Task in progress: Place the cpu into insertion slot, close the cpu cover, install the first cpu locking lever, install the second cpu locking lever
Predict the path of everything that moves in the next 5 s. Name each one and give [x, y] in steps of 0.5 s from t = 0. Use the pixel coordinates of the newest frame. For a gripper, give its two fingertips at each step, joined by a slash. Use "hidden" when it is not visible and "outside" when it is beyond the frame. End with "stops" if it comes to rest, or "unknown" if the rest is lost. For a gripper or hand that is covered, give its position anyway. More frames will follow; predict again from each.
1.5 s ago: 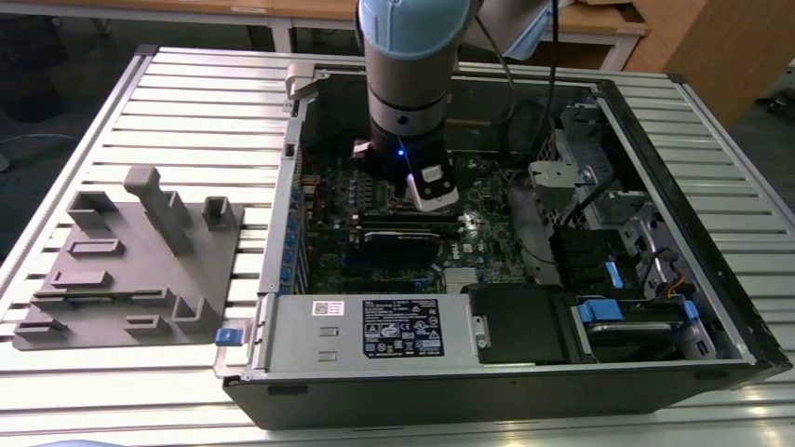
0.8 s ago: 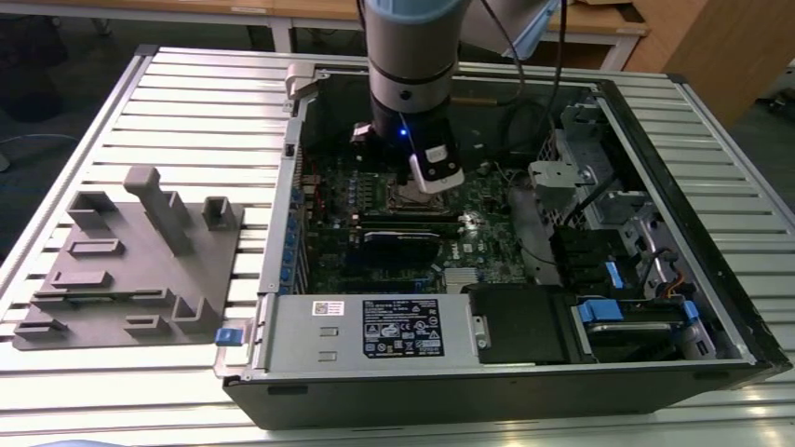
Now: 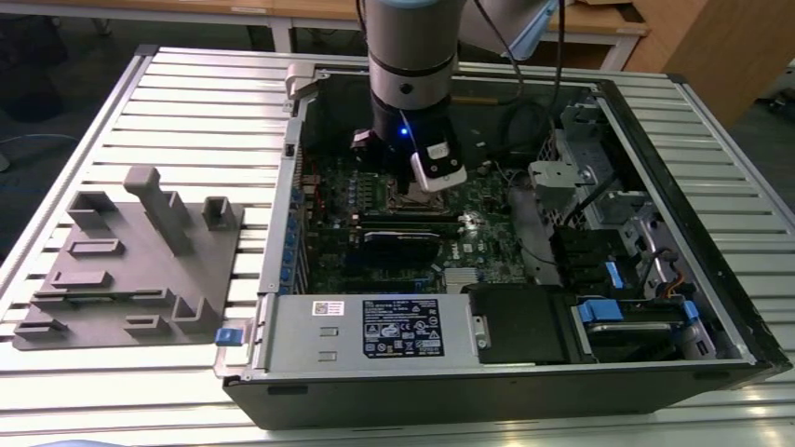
gripper: [405, 190]/[405, 190] [405, 197]/[405, 197] [405, 196]/[405, 196] [405, 196]/[405, 196] [404, 200]/[404, 200] [404, 203]/[403, 203] [403, 206]/[403, 206] [403, 207]/[402, 207] [399, 207]/[399, 207] [393, 206]/[392, 206] [390, 207]/[390, 207]

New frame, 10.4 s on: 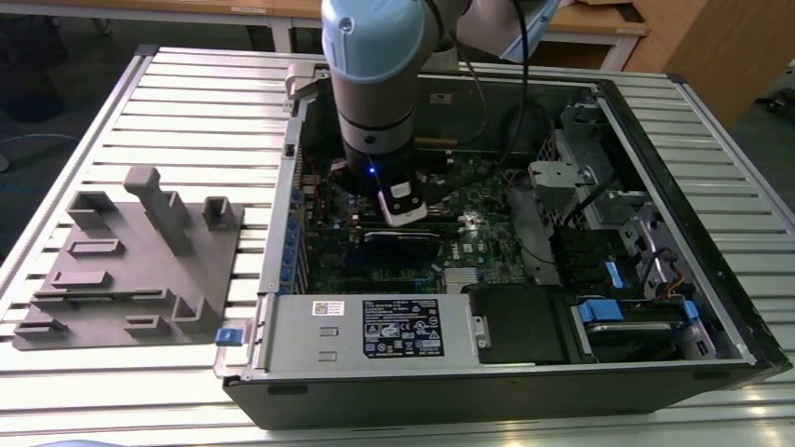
gripper: [381, 207]/[381, 207] [380, 209]/[380, 209] [380, 208]/[379, 208] [380, 205]/[379, 205] [380, 202]/[380, 202] [380, 202]/[380, 202] [381, 194]/[380, 194] [381, 184]/[381, 184] [386, 184]/[385, 184] stops

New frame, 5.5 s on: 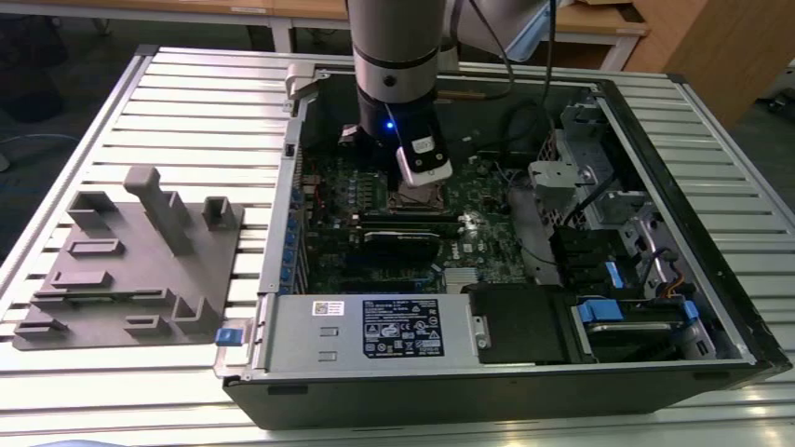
gripper: [396, 185]/[396, 185] [399, 190]/[399, 190] [400, 192]/[399, 192] [400, 194]/[400, 194] [400, 199]/[399, 199] [399, 200]/[398, 200] [392, 199]/[392, 199] [391, 202]/[390, 202] stops

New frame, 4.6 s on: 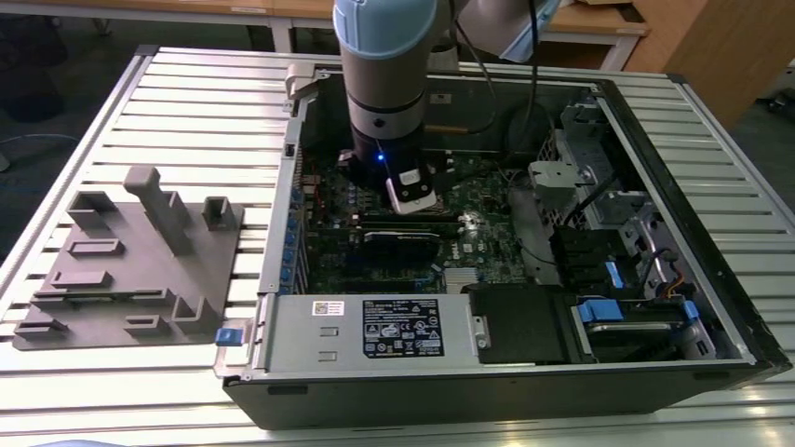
gripper: [389, 201]/[388, 201] [386, 204]/[386, 204] [385, 205]/[385, 205] [385, 206]/[384, 206] [385, 203]/[385, 203] [386, 196]/[385, 196] [386, 189]/[386, 189] [390, 189]/[390, 189] [400, 189]/[399, 189] [412, 189]/[411, 189] [414, 183]/[414, 183]

